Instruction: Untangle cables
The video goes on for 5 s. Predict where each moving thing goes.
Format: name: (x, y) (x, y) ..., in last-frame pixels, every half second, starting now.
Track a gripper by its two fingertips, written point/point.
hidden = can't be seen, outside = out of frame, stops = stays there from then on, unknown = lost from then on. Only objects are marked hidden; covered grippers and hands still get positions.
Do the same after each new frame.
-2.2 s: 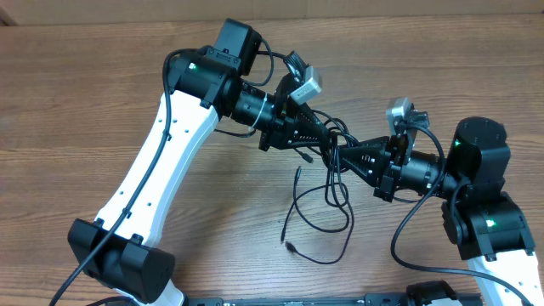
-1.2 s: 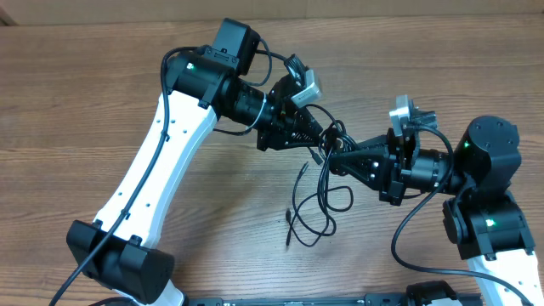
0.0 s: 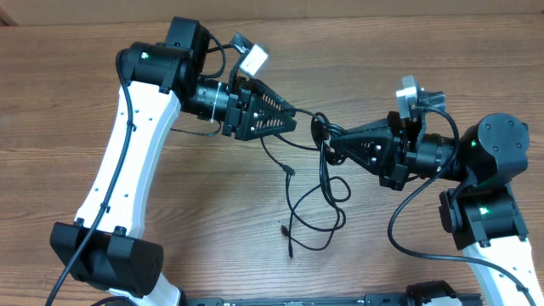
tangled black cables: (318, 175) (322, 183) (322, 186) (323, 190) (320, 189) (309, 174) (298, 158) (315, 160) (322, 165) (316, 164) (309, 162)
robot's left gripper: (295, 111)/(295, 123) (318, 117)/(314, 135) (325, 119)/(318, 137) (340, 133)/(333, 149) (339, 144)/(339, 144) (305, 131)/(305, 131) (306, 120)/(306, 120) (323, 123)/(323, 123) (341, 133)/(341, 133) (342, 130)/(343, 130) (294, 108)/(294, 108)
robot's right gripper: (332, 138)/(332, 138) (332, 147)/(332, 147) (332, 160)/(332, 160) (332, 161)/(332, 161) (333, 155)/(333, 152) (328, 151)/(333, 141) (331, 136)/(338, 140) (339, 127)/(346, 138) (343, 129)/(344, 130) (345, 139)/(345, 139) (326, 148)/(326, 148)

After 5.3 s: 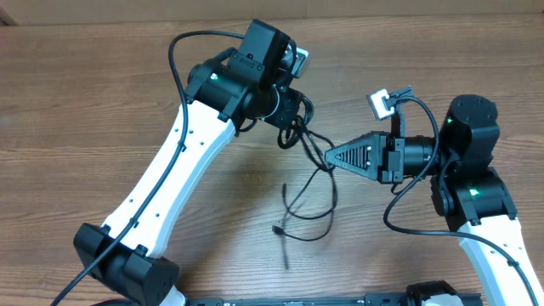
tangled black cables: (305, 162) (282, 135) (259, 108) (303, 115) (344, 140) (347, 145) (345, 141) (310, 144) (289, 143) (339, 154) (352, 154)
robot's left gripper: (286, 106)/(287, 106) (233, 84)/(233, 84) (245, 83)/(245, 83) (322, 93)/(322, 93) (349, 111)/(349, 111) (376, 133)/(376, 133) (350, 129)/(350, 129) (280, 103)/(280, 103) (300, 105)/(300, 105) (351, 130)/(351, 130) (367, 130)/(367, 130)
robot's right gripper: (326, 157)/(326, 157) (329, 175)/(329, 175) (324, 159)/(332, 172) (338, 132)/(350, 159) (357, 122)/(366, 146) (366, 126)/(369, 137) (358, 130)/(358, 130) (380, 136)/(380, 136) (373, 140)/(384, 157) (362, 132)/(372, 149) (369, 143)/(372, 147)

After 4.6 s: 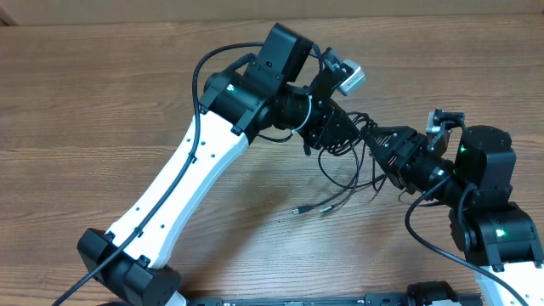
tangled black cables: (349, 156) (353, 154) (353, 152) (345, 150) (338, 147) (337, 146) (331, 145) (315, 132) (339, 142) (336, 144) (326, 146)
robot's left gripper: (355, 131)/(355, 131) (369, 132)/(369, 132) (358, 126)/(359, 126) (365, 130)/(365, 130) (374, 135)/(374, 135) (384, 136)/(385, 136) (347, 106)/(347, 106) (316, 98)/(316, 98) (342, 107)/(342, 107) (348, 113)/(348, 113) (303, 79)/(303, 79)
robot's right gripper: (362, 133)/(371, 148) (369, 143)/(373, 149) (361, 141)/(366, 149) (360, 131)/(365, 140) (354, 127)/(359, 135) (356, 129)/(359, 135) (355, 159)/(355, 159) (340, 157)/(366, 168) (338, 135)/(361, 135) (339, 153)/(350, 153) (333, 171)/(357, 167)

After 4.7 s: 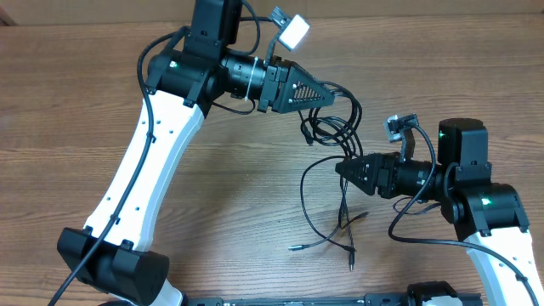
tangled black cables: (334, 155) (320, 140) (319, 144) (327, 164) (332, 165) (353, 158) (356, 155) (345, 153) (301, 134) (282, 127) (282, 127)
robot's left gripper: (332, 97)/(332, 97) (295, 81)/(296, 81) (341, 104)/(341, 104) (331, 102)/(331, 102) (241, 121)/(277, 124) (241, 122)/(278, 125) (320, 119)/(352, 125) (292, 111)/(337, 111) (222, 107)/(244, 105) (236, 100)/(274, 91) (267, 120)/(287, 97)
robot's right gripper: (338, 168)/(349, 167) (334, 158)/(358, 150) (333, 155)/(352, 125) (330, 167)/(330, 167) (365, 136)/(365, 136) (384, 120)/(384, 120) (385, 113)/(385, 113) (376, 115)/(376, 115) (382, 120)/(382, 120) (371, 151)/(410, 157) (367, 171)/(407, 181)

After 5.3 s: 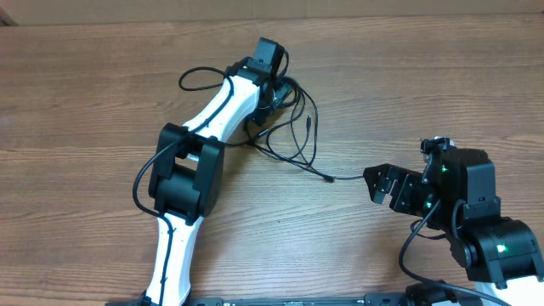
tangled black cables: (282, 127) (282, 127) (279, 135) (276, 144) (276, 148) (275, 153) (274, 149) (273, 147) (273, 142) (273, 137) (274, 132)
robot's left gripper: (264, 114)/(281, 94) (250, 121)/(273, 95) (234, 130)/(264, 110) (239, 135)/(268, 114) (254, 138)/(281, 118) (260, 136)/(261, 136) (248, 145)/(259, 135) (249, 139)/(270, 121) (230, 142)/(248, 121) (236, 136)/(236, 136) (255, 93)/(255, 93)
robot's right gripper: (367, 173)/(407, 183) (364, 175)/(404, 184) (363, 175)/(403, 182) (363, 176)/(403, 183) (361, 178)/(399, 185) (360, 181)/(396, 188) (360, 183)/(396, 189) (360, 183)/(396, 189) (360, 183)/(397, 189) (359, 183)/(395, 189) (344, 189)/(375, 182)

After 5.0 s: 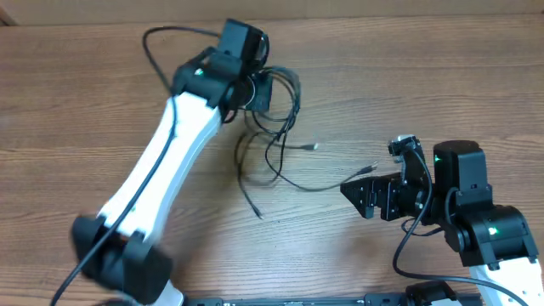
tangled black cables: (274, 132) (278, 140) (310, 157) (325, 164) (325, 163) (323, 166) (320, 174) (310, 174) (270, 160) (295, 172) (313, 180)
robot's left gripper: (255, 93)/(255, 93) (273, 106)/(273, 106) (309, 122)/(309, 122) (329, 140)/(329, 140) (335, 129)/(335, 129) (349, 138)/(350, 138) (363, 137)/(363, 137) (286, 128)/(286, 128) (251, 123)/(252, 123) (320, 150)/(321, 150) (327, 148)/(327, 148)
robot's right gripper: (344, 189)/(375, 182) (338, 176)/(361, 161) (341, 173)/(365, 159) (346, 164)/(373, 148) (338, 173)/(362, 159) (337, 167)/(359, 155) (350, 164)/(354, 162) (347, 164)/(347, 164) (385, 158)/(404, 159) (339, 178)/(361, 162) (346, 172)/(346, 172)

